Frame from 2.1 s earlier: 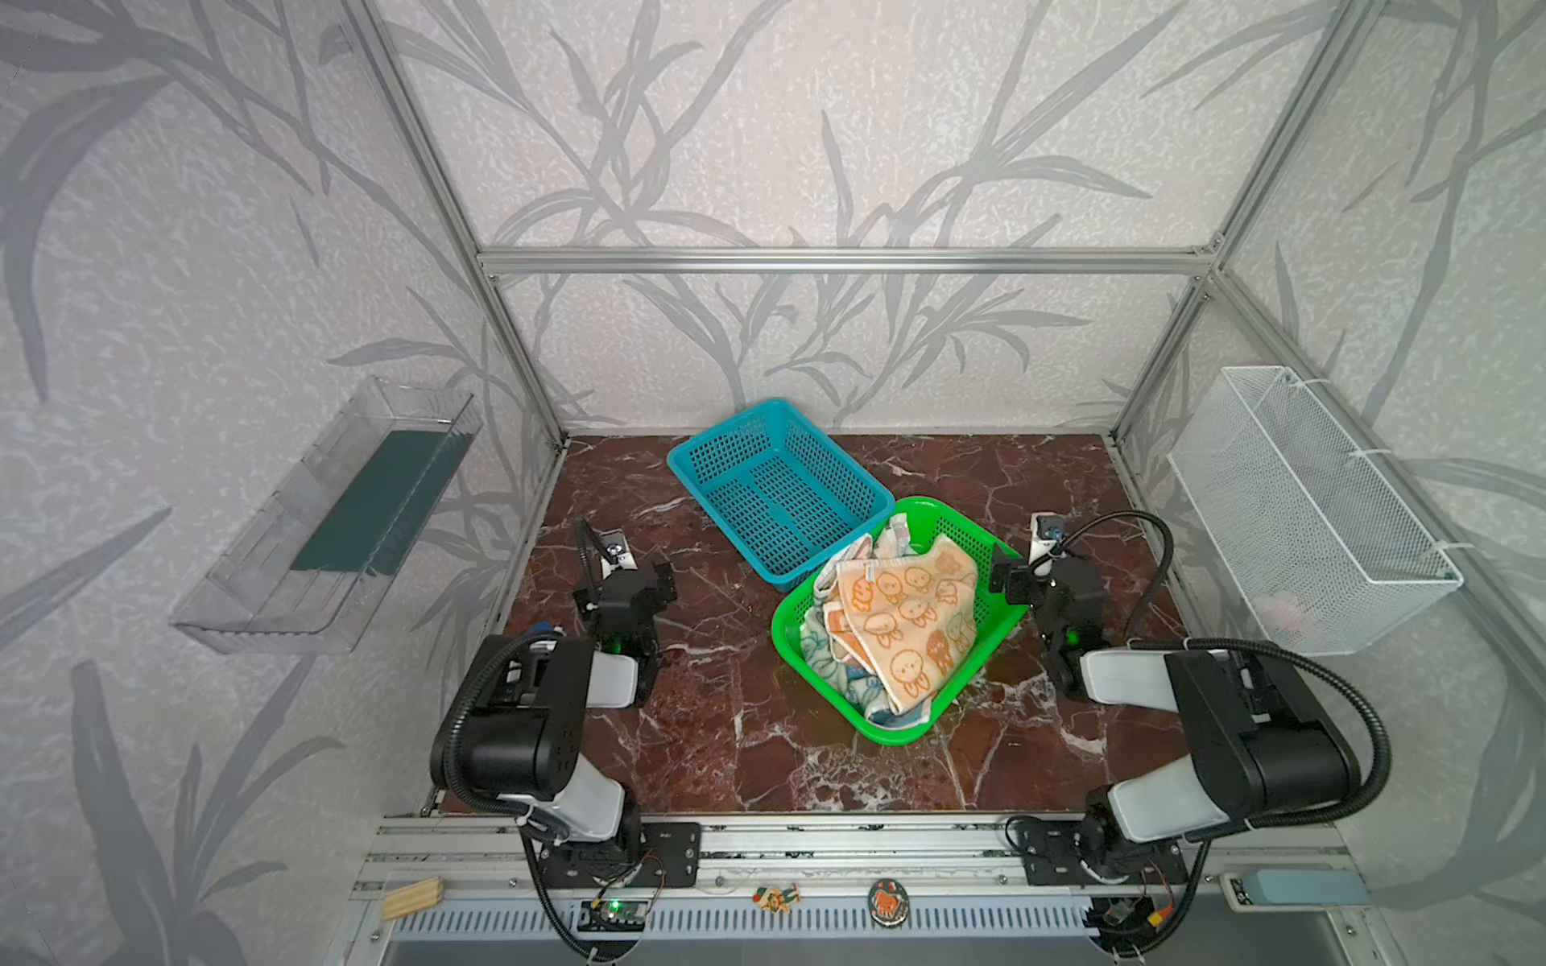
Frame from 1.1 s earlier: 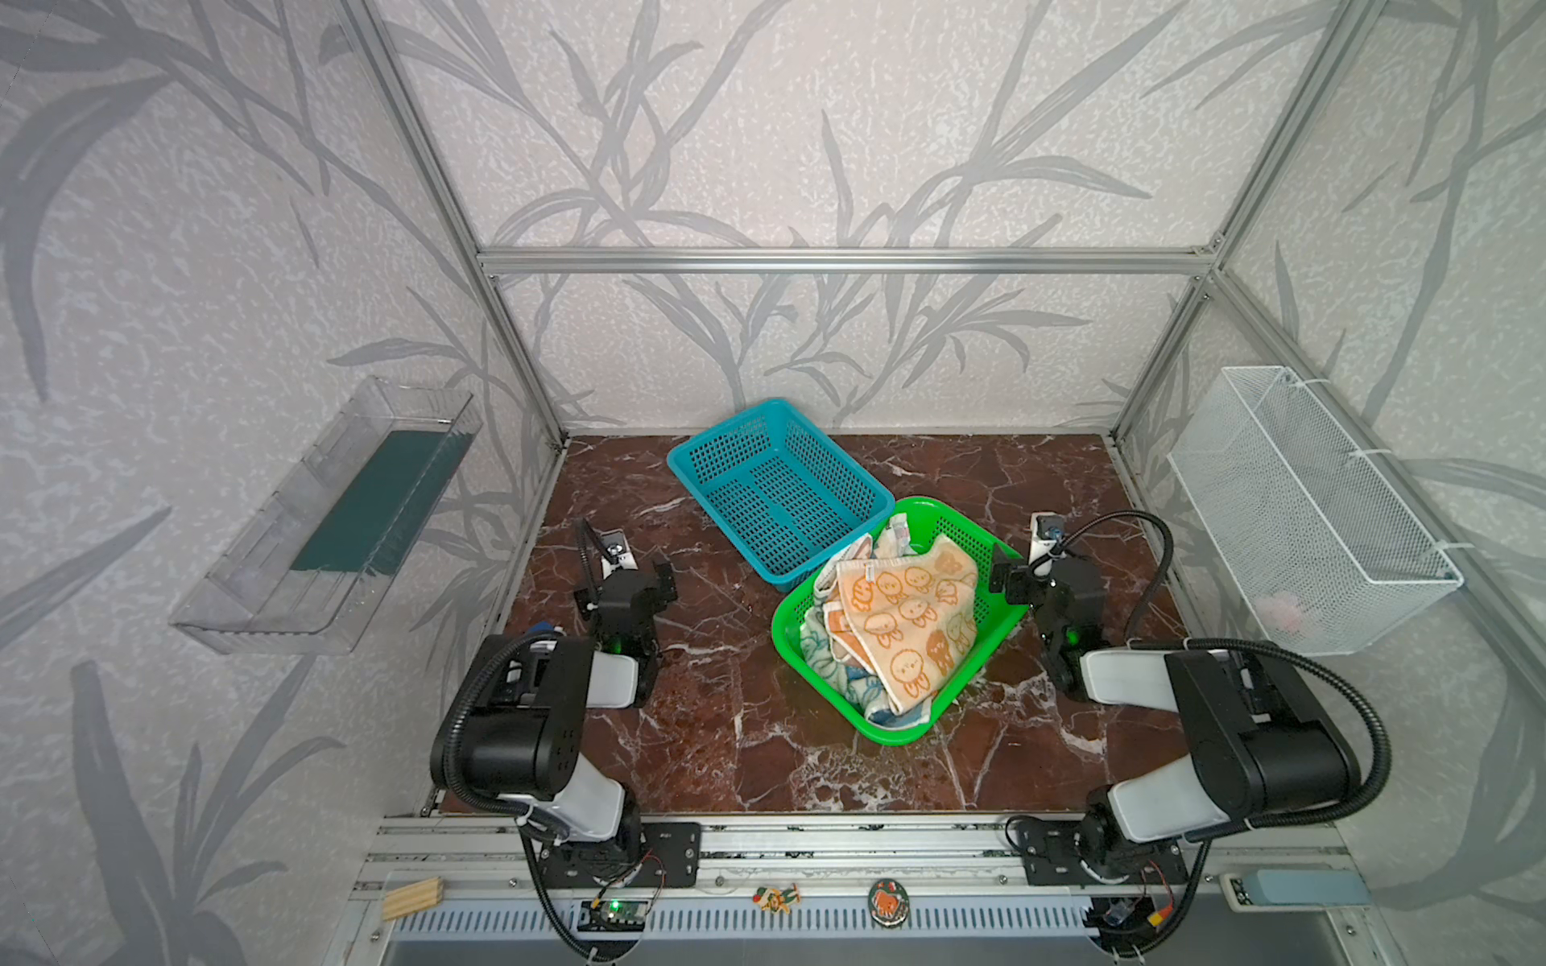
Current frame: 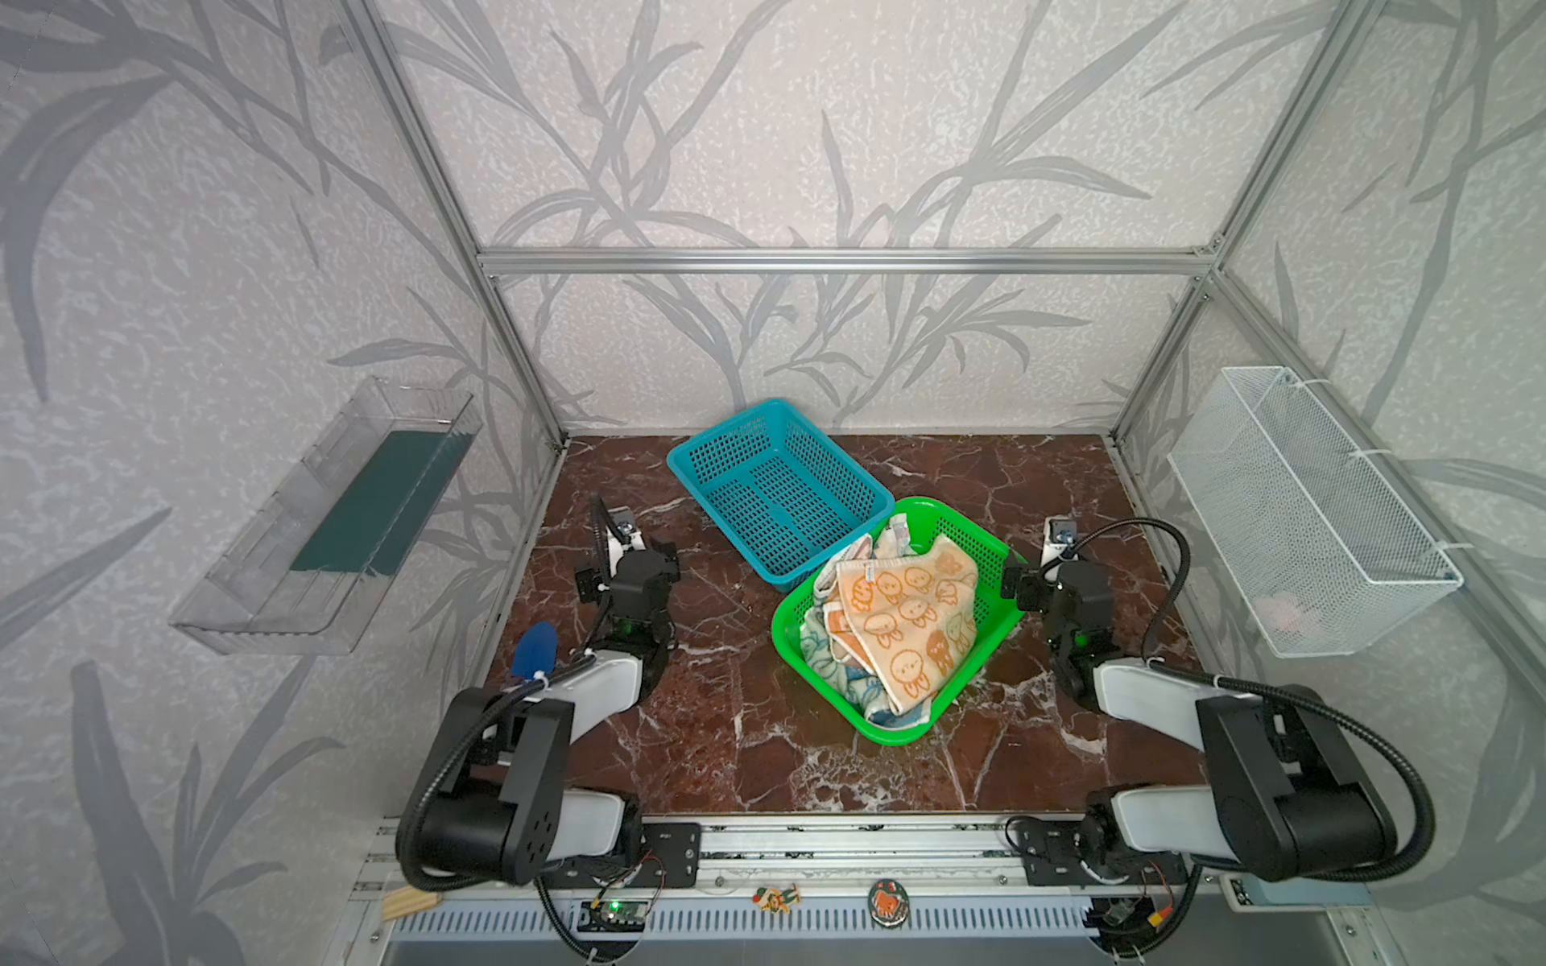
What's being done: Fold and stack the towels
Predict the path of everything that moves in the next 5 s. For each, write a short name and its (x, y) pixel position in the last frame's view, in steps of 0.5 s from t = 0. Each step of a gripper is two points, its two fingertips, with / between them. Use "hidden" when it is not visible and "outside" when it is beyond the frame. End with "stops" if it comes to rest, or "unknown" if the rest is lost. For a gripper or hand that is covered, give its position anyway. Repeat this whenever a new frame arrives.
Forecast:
teal plastic basket: (778, 490) (778, 490) (778, 490) (778, 490) (781, 492) (781, 498) (758, 504) (730, 502) (708, 502) (674, 505) (628, 497)
green plastic basket: (901, 618) (901, 618) (901, 618) (901, 618) (903, 622) (909, 640) (911, 659) stops
orange bunny-print towel: (908, 618) (908, 618) (908, 618) (908, 618) (910, 622) (915, 639) (918, 657) stops
pale peach towel: (877, 618) (877, 618) (877, 618) (877, 618) (878, 621) (880, 636) (882, 652) stops
blue-grey patterned towel: (860, 662) (860, 662) (860, 662) (860, 662) (860, 666) (860, 683) (860, 703) stops
robot's left gripper: (590, 551)/(651, 537) (572, 534)/(636, 506) (639, 534)/(697, 511) (685, 526)/(736, 501) (717, 538)/(741, 526) (716, 526)/(722, 524) (673, 523)/(679, 522) (648, 527)/(654, 526) (628, 525)/(635, 523) (629, 561)/(633, 556) (618, 555)/(619, 549)
robot's right gripper: (1015, 552)/(1075, 553) (1028, 545)/(1089, 556) (987, 521)/(1048, 521) (940, 526)/(998, 513) (942, 536)/(1000, 519) (940, 536)/(998, 519) (932, 543)/(988, 528) (928, 557)/(984, 547) (925, 568)/(979, 559) (919, 566)/(973, 558) (916, 556)/(970, 547)

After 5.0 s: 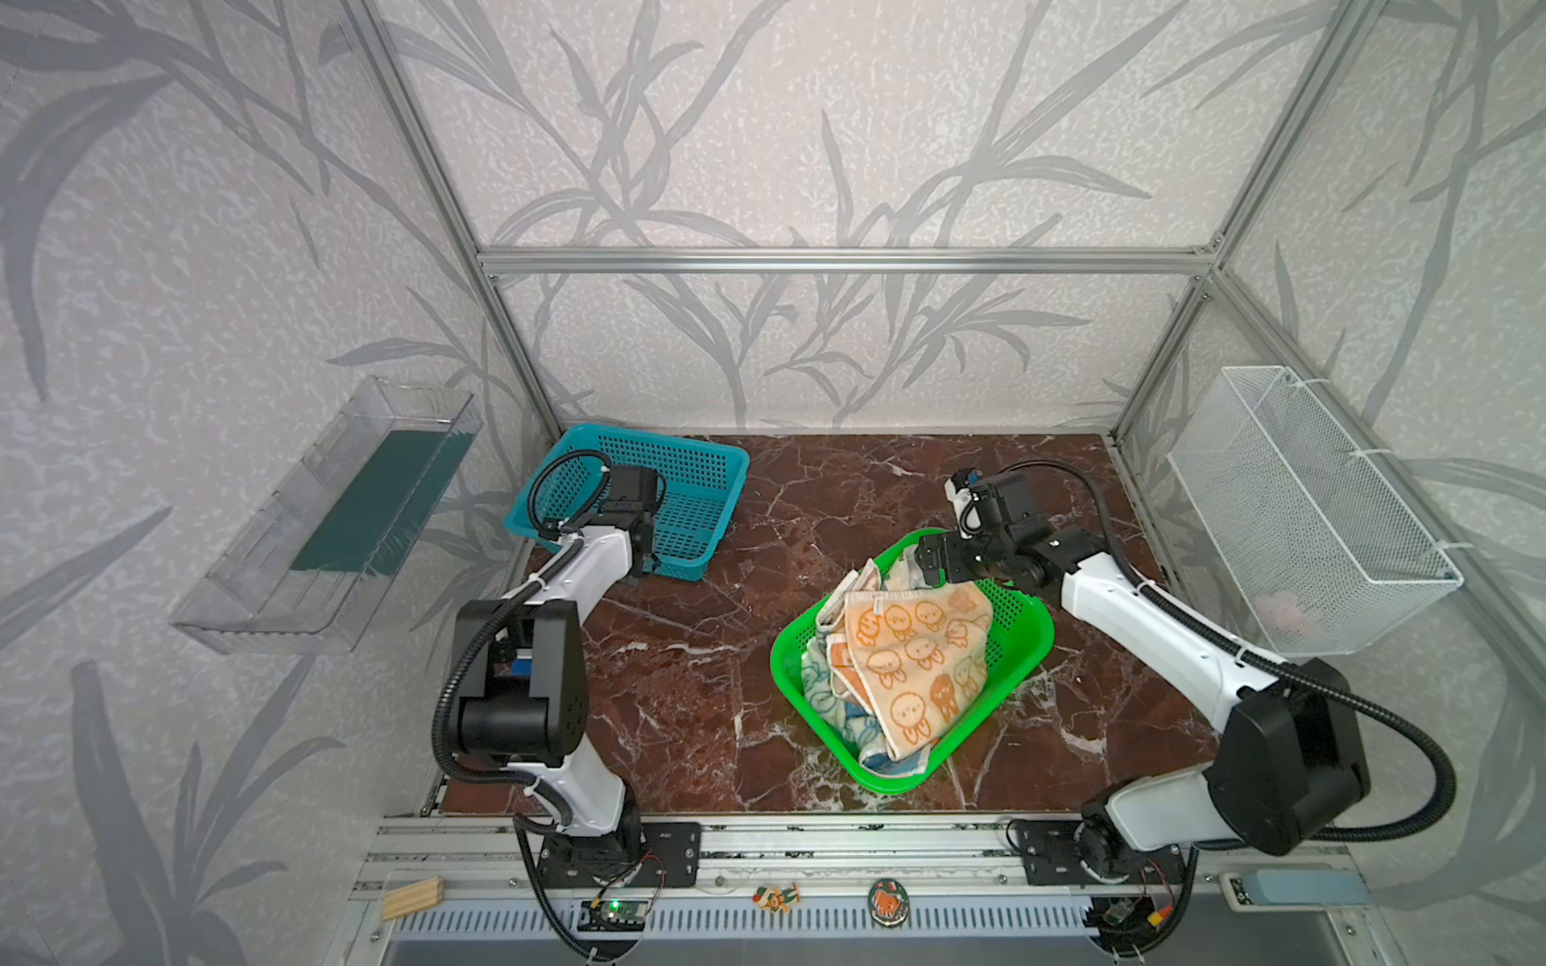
green plastic basket: (911, 659) (911, 659) (911, 659) (911, 659) (911, 659) (911, 659) (913, 653) (927, 617) (977, 550) (1055, 534) (1077, 534)
orange bunny-print towel: (918, 657) (918, 657) (918, 657) (918, 657) (918, 657) (918, 657) (919, 651) (928, 618) (971, 548) (1038, 523) (1056, 522)
pale peach towel: (882, 652) (882, 652) (882, 652) (882, 652) (882, 652) (882, 652) (884, 650) (904, 632) (962, 569) (1032, 547) (1046, 543)
blue-grey patterned towel: (860, 703) (860, 703) (860, 703) (860, 703) (860, 703) (860, 703) (868, 700) (913, 677) (986, 608) (1069, 585) (1093, 582)
robot's left gripper: (618, 555)/(619, 549) (616, 527)/(618, 521) (613, 532)/(614, 526) (600, 553)/(613, 502) (605, 536)/(632, 483) (669, 563)/(713, 523) (666, 589)/(714, 552) (666, 596)/(716, 562) (675, 594)/(725, 563) (718, 569)/(773, 548) (742, 558)/(801, 546)
robot's right gripper: (916, 556)/(970, 547) (918, 561)/(972, 551) (916, 559)/(971, 548) (917, 560)/(973, 551) (919, 559)/(977, 561) (855, 559)/(912, 569) (834, 571)/(885, 580) (844, 553)/(859, 555) (886, 530)/(894, 527) (977, 508)/(984, 506) (976, 513)/(993, 508)

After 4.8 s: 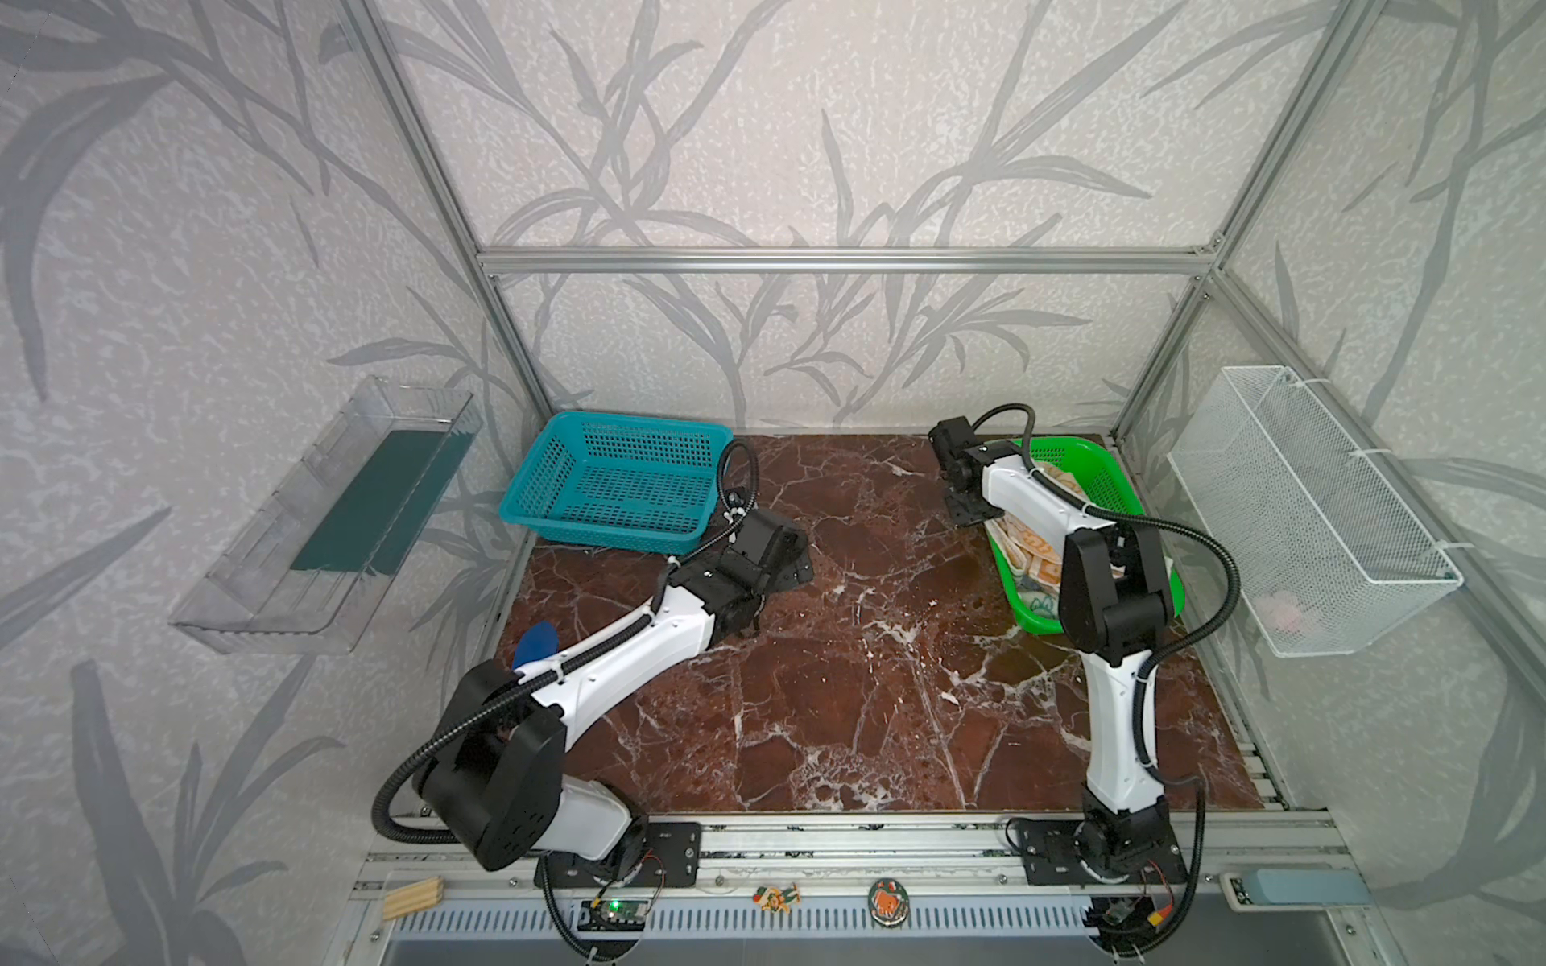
orange bunny-print towel: (1056, 522) (1056, 522) (1050, 519) (1049, 519) (1047, 519) (1046, 519) (1046, 519) (1046, 519) (1045, 517) (1029, 514) (983, 536)
robot's left gripper: (740, 563)/(798, 548) (747, 542)/(808, 536) (784, 518)/(846, 524) (831, 490)/(892, 502) (852, 493)/(911, 507) (856, 495)/(915, 510) (857, 500)/(915, 514) (857, 500)/(915, 515) (844, 510)/(902, 522) (789, 512)/(850, 506) (714, 540)/(775, 520)
robot's right gripper: (983, 510)/(990, 508) (961, 509)/(1010, 495) (1002, 524)/(1065, 525) (1025, 551)/(1077, 556) (1034, 557)/(1080, 561) (1030, 572)/(1073, 572) (1024, 552)/(1062, 546) (1028, 547)/(1051, 540) (1042, 533)/(1042, 533) (967, 422)/(967, 422) (838, 423)/(838, 423)

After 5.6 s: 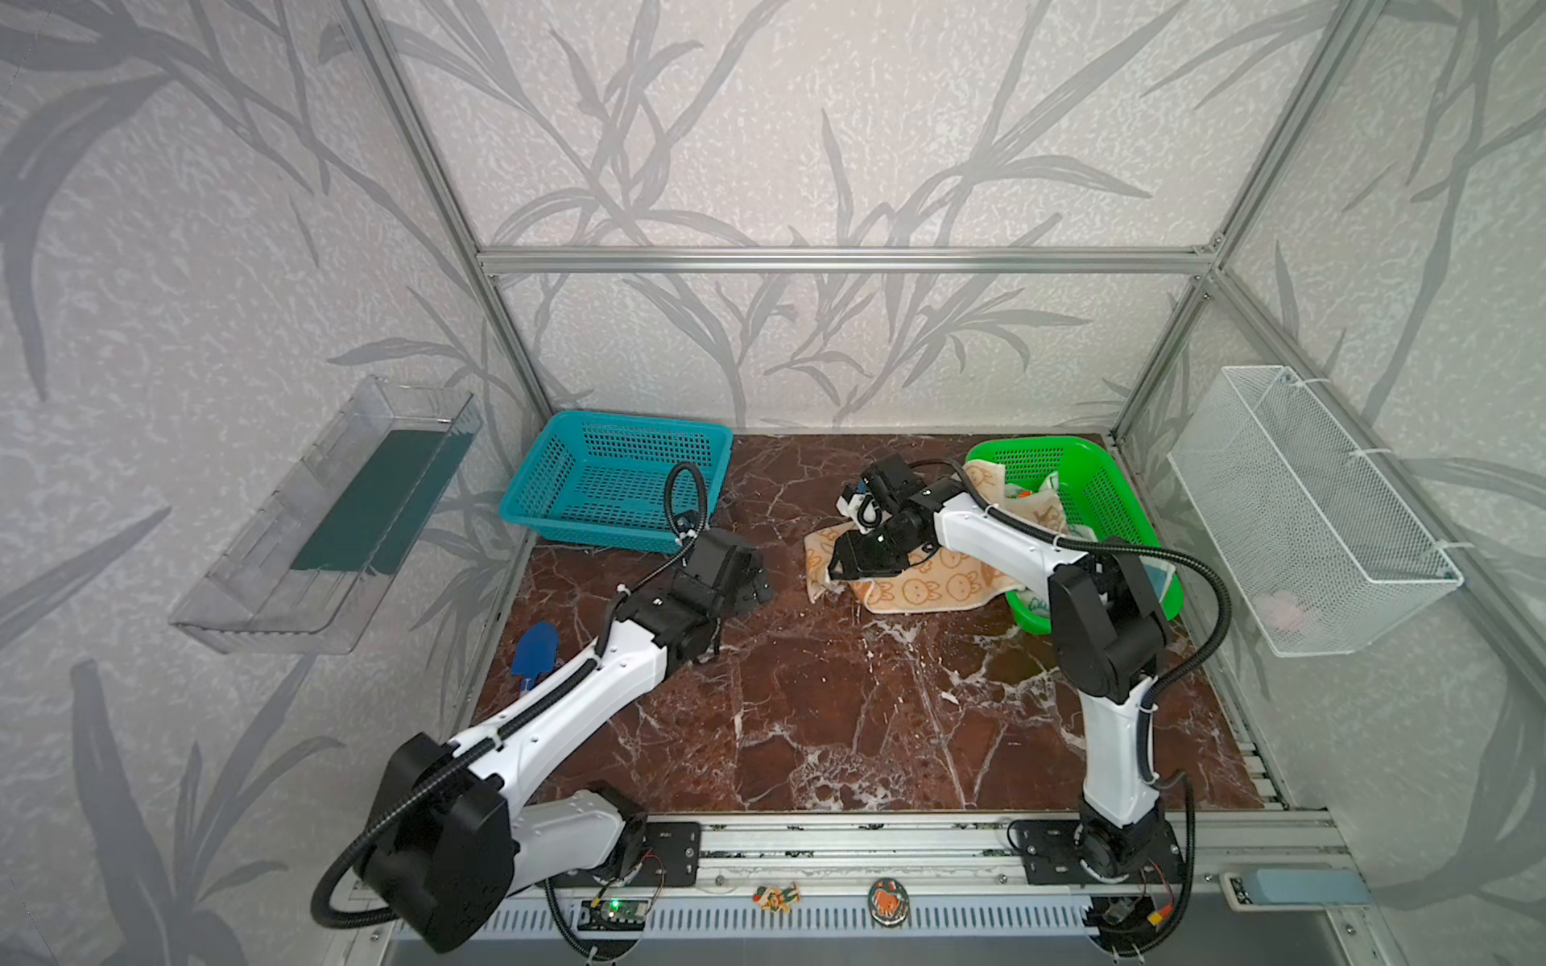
orange bunny-print towel: (928, 563) (920, 563) (895, 563) (852, 553) (843, 551) (843, 551) (841, 548) (821, 558) stops
robot's left gripper: (702, 591)/(760, 570) (753, 561)/(805, 539) (750, 562)/(802, 539) (727, 560)/(780, 536) (791, 559)/(842, 540) (799, 575)/(848, 557) (782, 572)/(830, 553) (778, 549)/(825, 530) (787, 564)/(837, 548) (796, 589)/(849, 576) (797, 622)/(853, 615)
robot's right gripper: (830, 574)/(853, 573) (877, 569)/(923, 572) (816, 588)/(862, 591) (755, 536)/(799, 544) (865, 513)/(910, 522) (876, 525)/(922, 528) (879, 555)/(926, 555) (845, 602)/(892, 600) (896, 586)/(946, 586) (909, 587)/(954, 586) (918, 585)/(924, 585)

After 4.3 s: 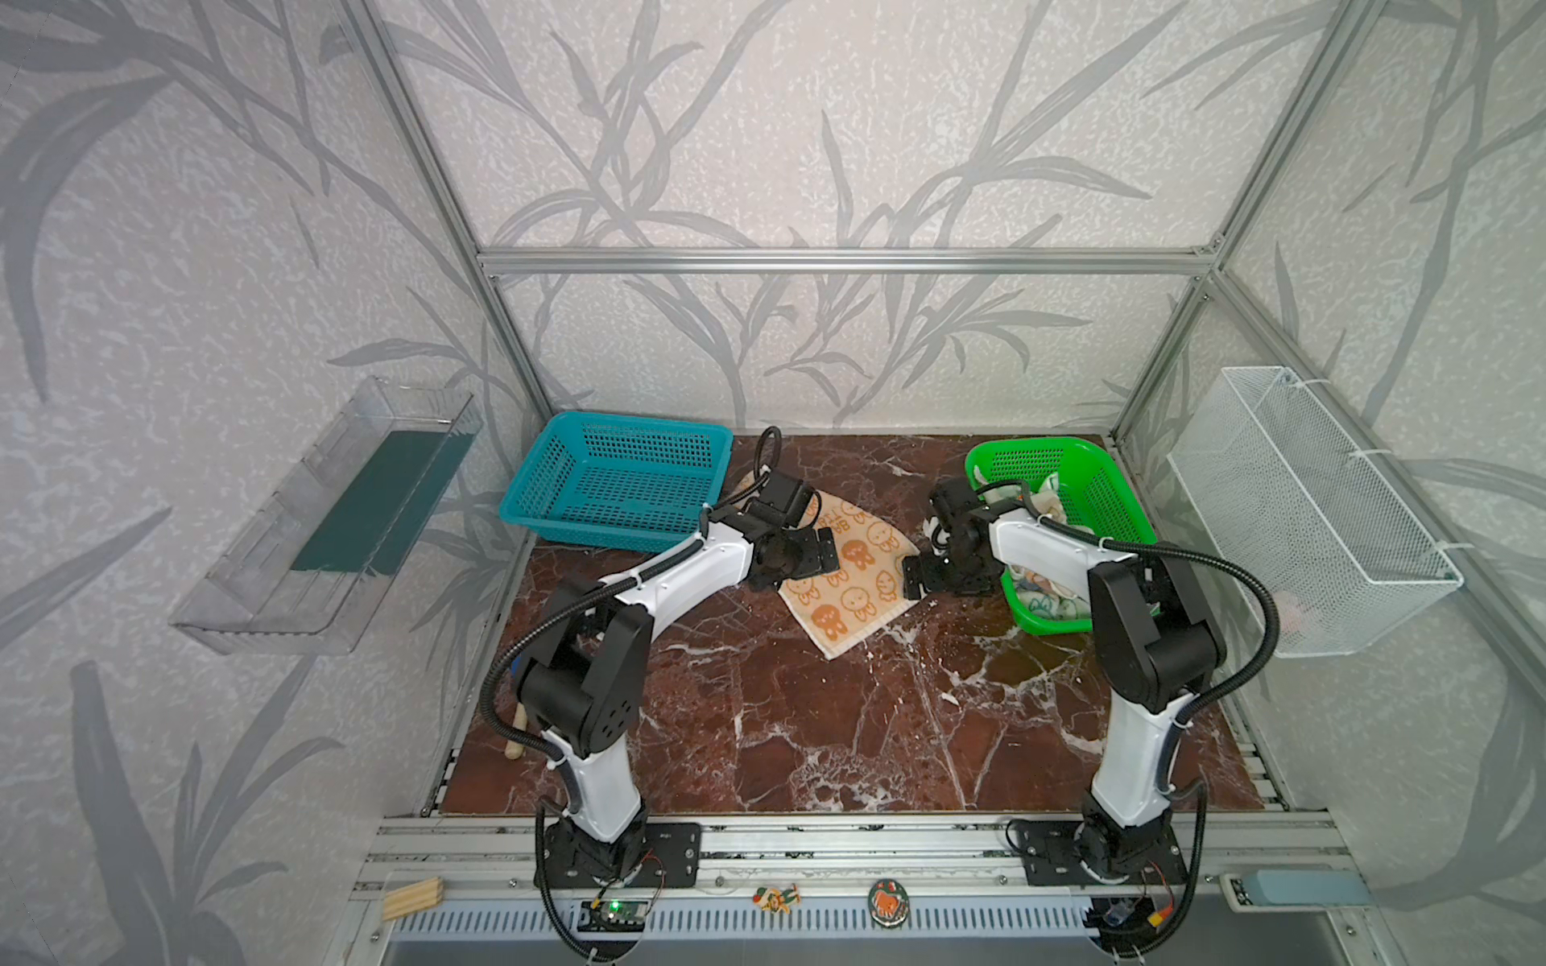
orange bunny-print towel: (831, 560) (826, 558) (814, 557) (802, 556) (795, 555) (796, 552) (799, 545) (797, 521) (819, 471) (857, 456) (858, 497)
robot's left gripper: (783, 574)/(836, 560) (811, 601)/(866, 592) (769, 648)/(826, 642) (728, 655)/(779, 641) (742, 654)/(779, 641) (752, 645)/(771, 639) (768, 638)/(768, 638) (775, 535)/(775, 534) (750, 326)/(750, 326) (744, 353)/(744, 353) (739, 411)/(739, 411)
robot's right gripper: (906, 593)/(955, 592) (916, 582)/(939, 582) (883, 599)/(884, 599) (872, 599)/(872, 600) (869, 599)/(870, 599) (868, 599)/(869, 599) (867, 599)/(868, 599) (865, 523)/(865, 523) (919, 336)/(920, 336) (927, 373)/(928, 373) (985, 397)/(986, 397)

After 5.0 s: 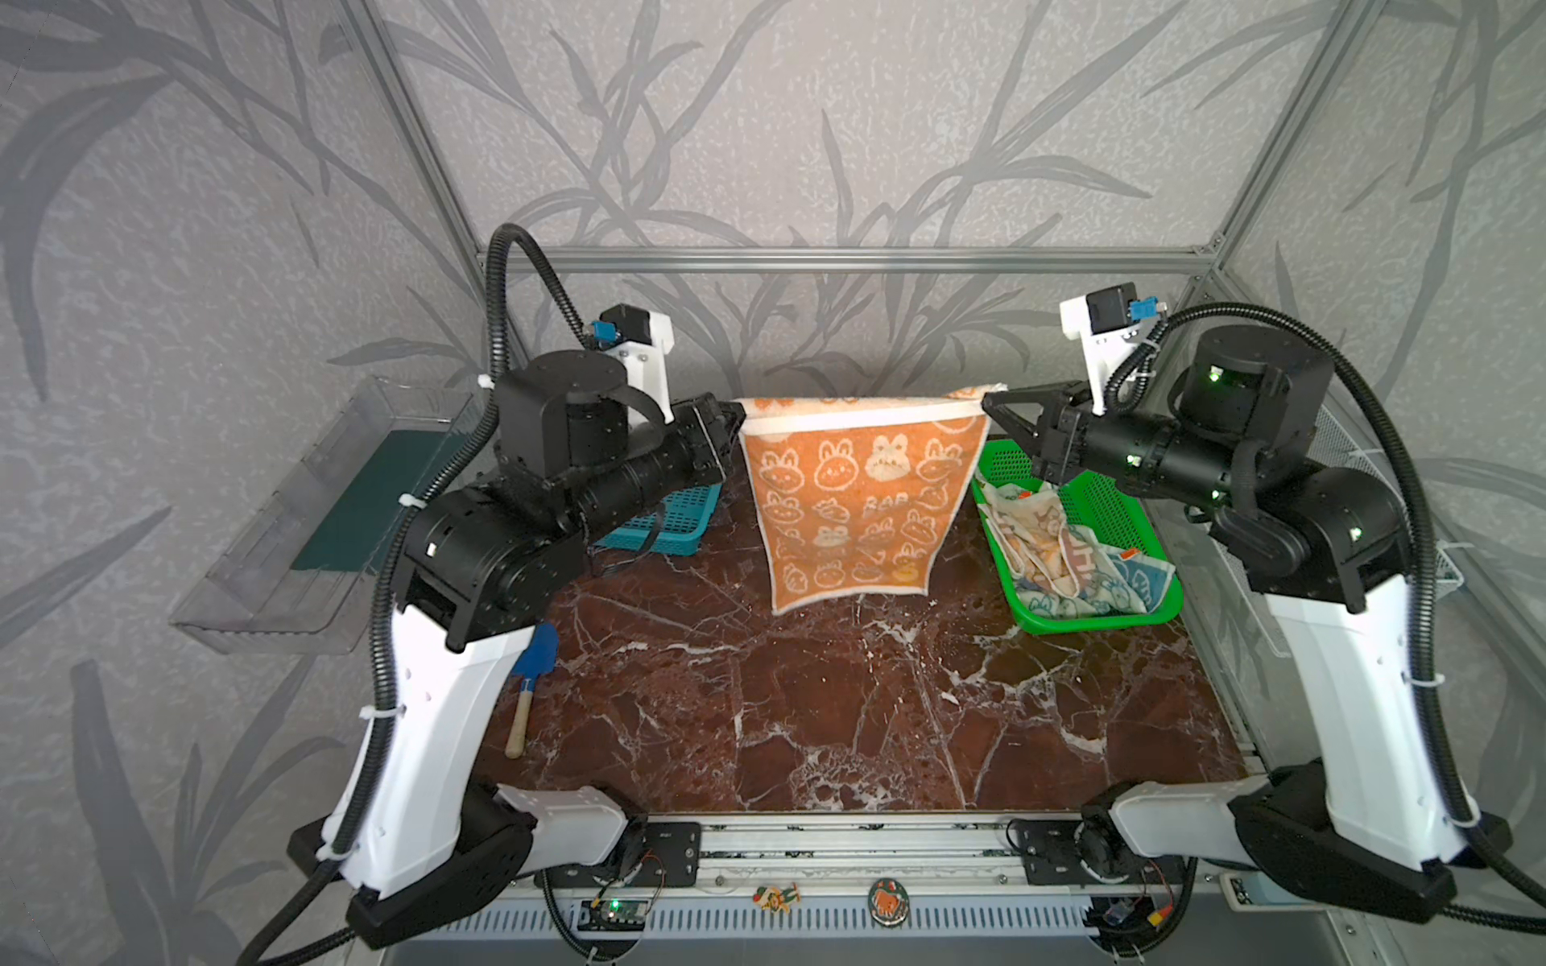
orange bunny-print towel: (858, 497) (845, 546) (838, 578) (838, 590) (838, 598) (836, 570) (836, 570) (835, 578) stops
robot's left gripper: (739, 411)/(739, 411) (763, 427)/(764, 427) (777, 464)/(777, 464) (761, 565)/(761, 565) (766, 619)/(766, 619) (773, 573)/(773, 573) (763, 568)/(763, 568) (759, 618)/(759, 618) stops
robot's right gripper: (985, 397)/(986, 397) (927, 418)/(928, 418) (904, 466)/(905, 466) (904, 563)/(904, 563) (908, 624)/(908, 624) (893, 581)/(894, 581) (904, 577)/(904, 578) (897, 626)/(898, 626) (896, 637)/(897, 638) (894, 638)/(907, 639) (890, 633)/(919, 633)

